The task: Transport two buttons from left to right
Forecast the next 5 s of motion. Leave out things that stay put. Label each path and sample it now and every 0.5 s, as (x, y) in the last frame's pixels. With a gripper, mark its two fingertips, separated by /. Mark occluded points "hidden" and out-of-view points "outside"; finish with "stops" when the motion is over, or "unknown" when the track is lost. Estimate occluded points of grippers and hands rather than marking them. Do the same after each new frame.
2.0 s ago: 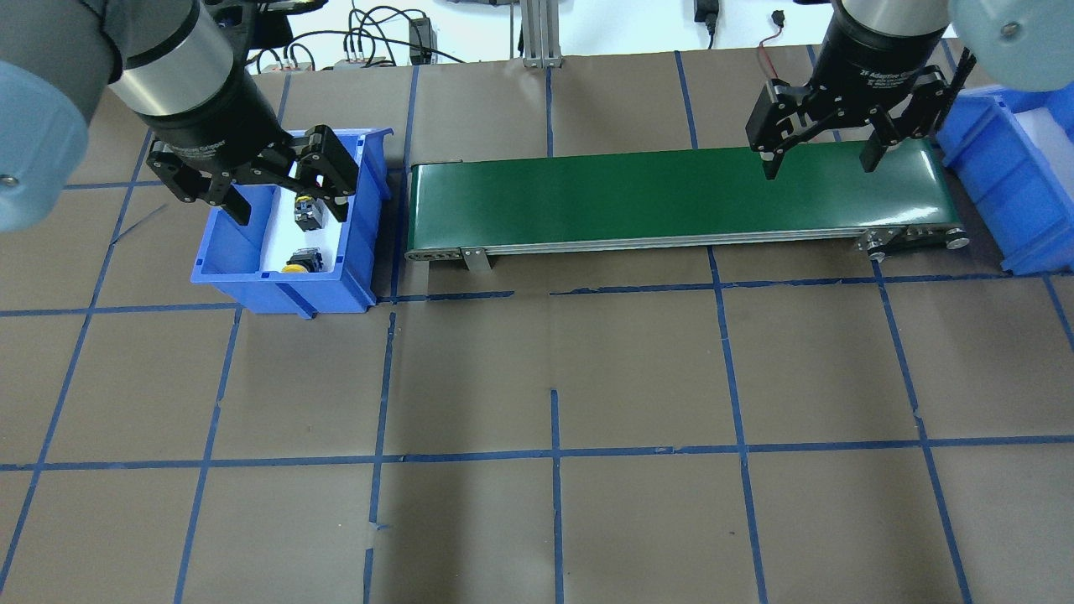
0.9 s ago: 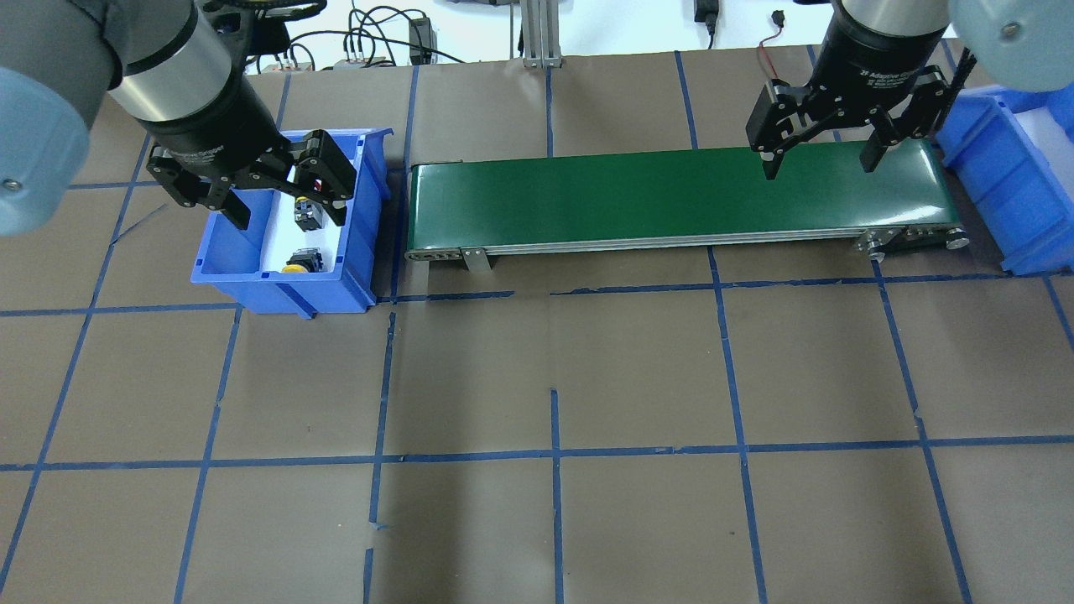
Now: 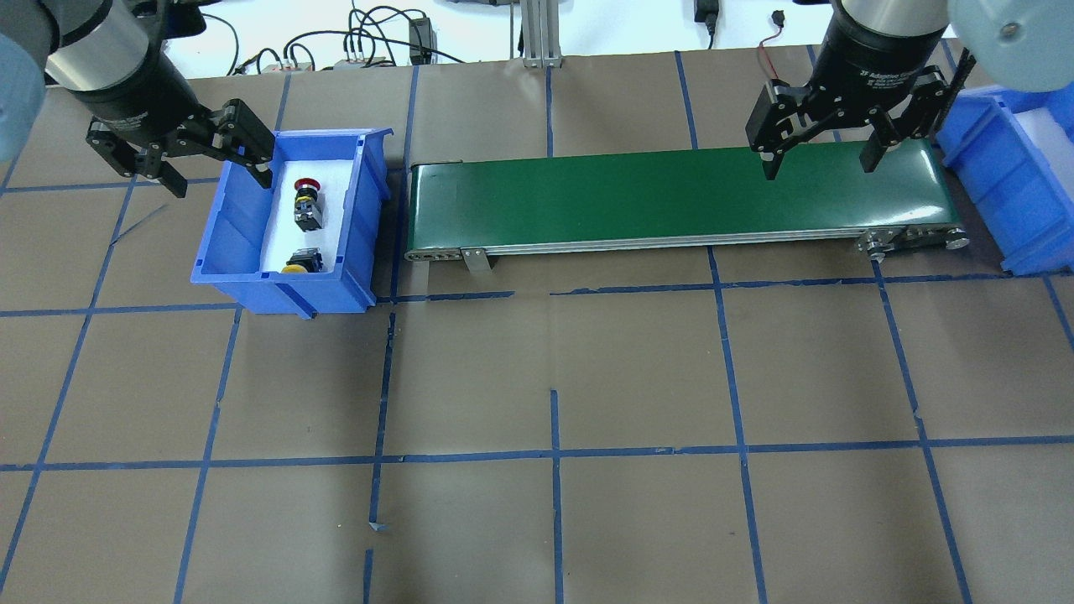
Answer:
red push button: (307, 203) (307, 203) (307, 203) (307, 203) (307, 203) (307, 203) (307, 199) (307, 167) (310, 136) (393, 145) (433, 163)
robot's left gripper: (189, 190)/(268, 182) (224, 175)/(291, 172) (246, 186)/(308, 183) (266, 198)/(323, 195) (282, 213)/(334, 211) (290, 222)/(338, 220) (288, 211)/(309, 211) (256, 180)/(280, 178) (306, 152)/(332, 148) (398, 164)/(421, 160) (454, 196)/(476, 193)

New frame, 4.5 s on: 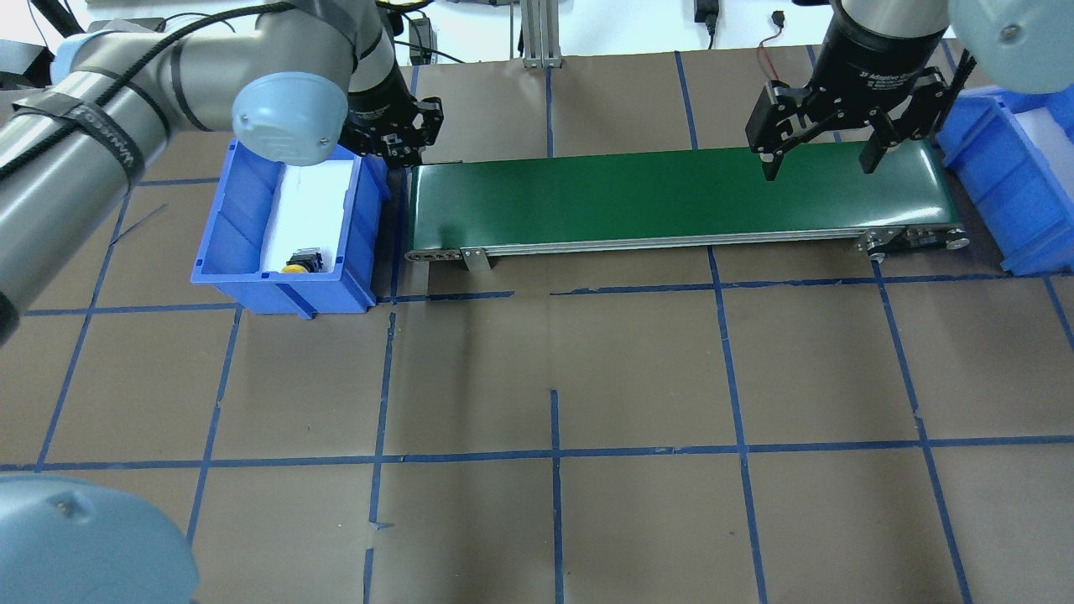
red push button: (401, 146) (436, 165) (472, 185) (480, 193) (488, 191) (494, 191) (505, 190) (511, 190) (522, 190) (533, 188) (542, 188)
robot's left gripper: (406, 168)/(429, 164) (456, 198)/(478, 195) (462, 202)/(484, 199) (437, 193)/(494, 184) (363, 151)/(426, 140) (287, 149)/(349, 136) (250, 195)/(312, 186) (250, 232)/(312, 224) (261, 258)/(321, 249) (271, 270)/(328, 261) (280, 274)/(325, 268)
robot's right gripper: (771, 175)/(860, 168) (771, 175)/(860, 168) (771, 175)/(860, 168) (771, 175)/(861, 168) (770, 174)/(860, 168) (774, 169)/(863, 165) (748, 160)/(832, 153) (650, 176)/(722, 160) (595, 184)/(662, 174) (566, 185)/(630, 182) (530, 204)/(591, 196)

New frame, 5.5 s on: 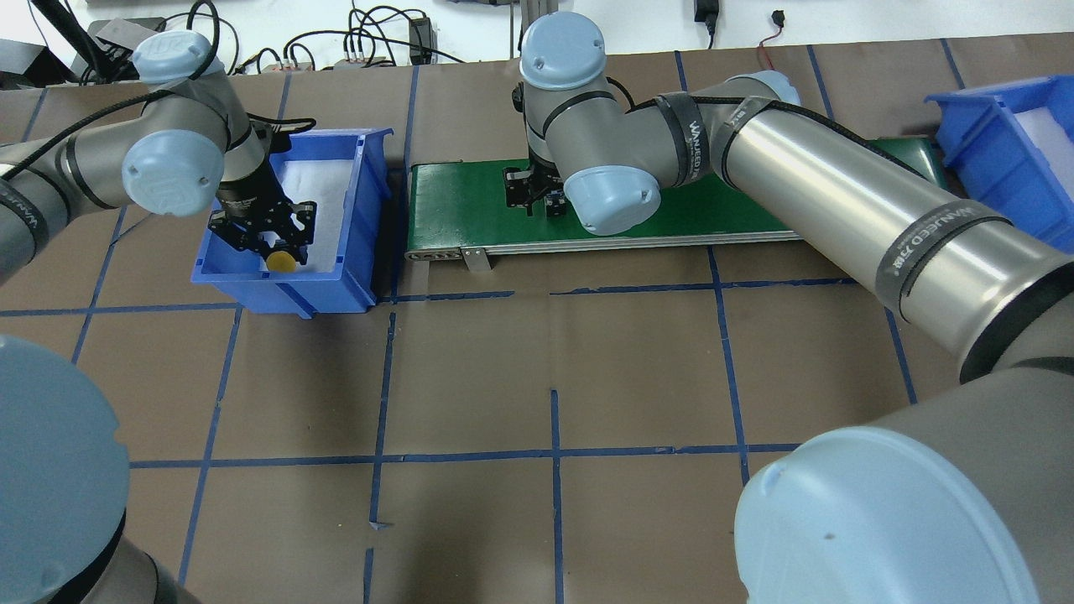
red push button: (552, 188) (562, 185) (597, 154) (739, 114) (891, 108) hidden hidden hidden hidden (1072, 179) (1071, 183)
yellow push button: (277, 252) (246, 177) (276, 117) (388, 123) (466, 141) (498, 153) (516, 164) (539, 196) (549, 196) (559, 196) (569, 196)
robot's left gripper: (269, 255)/(297, 253) (235, 182)/(266, 180) (271, 127)/(304, 123) (379, 131)/(409, 125) (457, 149)/(485, 142) (494, 167)/(521, 159) (501, 174)/(531, 167) (481, 169)/(540, 154) (420, 150)/(482, 136) (339, 153)/(409, 142) (260, 174)/(336, 158)
robot's right gripper: (532, 211)/(588, 202) (553, 209)/(575, 206) (593, 174)/(614, 169) (719, 130)/(741, 124) (894, 132)/(919, 125) (1039, 166)/(1064, 159) outside outside outside outside outside

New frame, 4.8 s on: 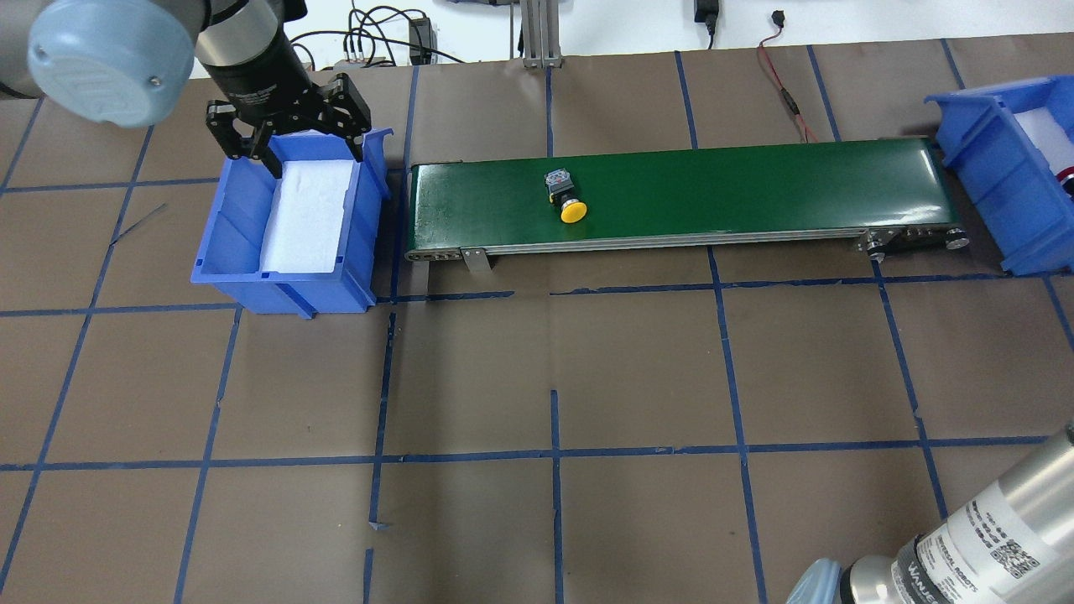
yellow push button: (566, 196) (576, 195) (582, 195) (594, 195) (605, 193) (614, 193) (623, 193) (634, 193) (643, 191) (652, 191) (661, 191)
robot's left gripper: (286, 171)/(359, 156) (226, 176)/(305, 157) (210, 175)/(287, 164) (185, 179)/(267, 171) (165, 171)/(251, 167) (172, 163)/(259, 157) stops
robot's right gripper: outside outside outside outside (1035, 111)/outside (902, 93)/(961, 76) (765, 93)/(830, 82) (659, 106)/(724, 101) (626, 129)/(687, 126) (627, 163)/(685, 160) (636, 170)/(682, 167)

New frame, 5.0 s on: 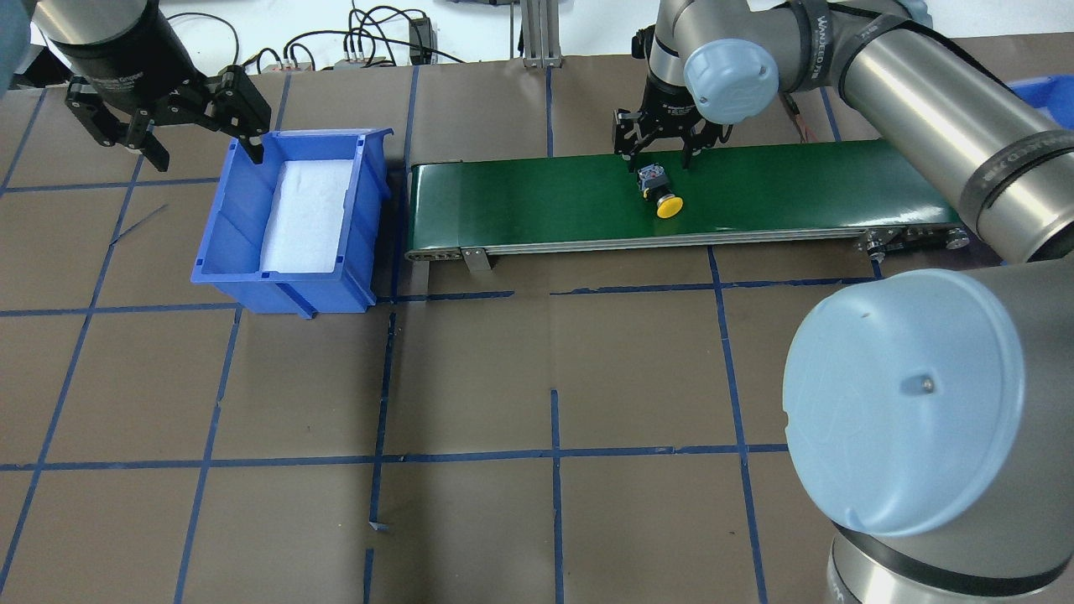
yellow push button: (660, 191) (683, 178) (771, 147) (932, 119) (1049, 126) hidden hidden hidden (1037, 131) (1029, 134) (1029, 134)
robot's right gripper: (635, 169)/(683, 166) (655, 167)/(679, 165) (732, 122)/(758, 119) (914, 96)/(942, 89) outside outside (1071, 97)/outside (1024, 107)/(1047, 103) (1009, 112)/(1031, 108) (998, 113)/(1032, 107) (980, 70)/(1024, 61)

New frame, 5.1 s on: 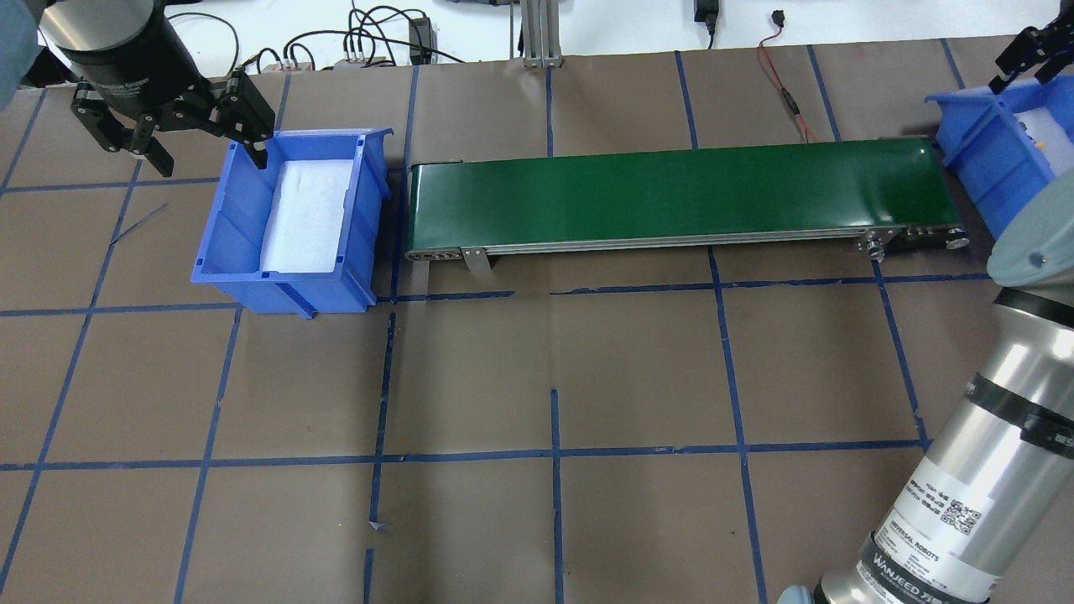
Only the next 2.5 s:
robot's left gripper: (174, 169)/(261, 163) (174, 170)/(261, 163) (174, 170)/(261, 163) (213, 171)/(300, 170) (257, 177)/(343, 183) (259, 179)/(346, 185)
robot's right gripper: (959, 56)/(1003, 46) (834, 17)/(889, 13) (722, 18)/(790, 21) (727, 100)/(809, 104) (742, 187)/(831, 188) (752, 206)/(845, 204)

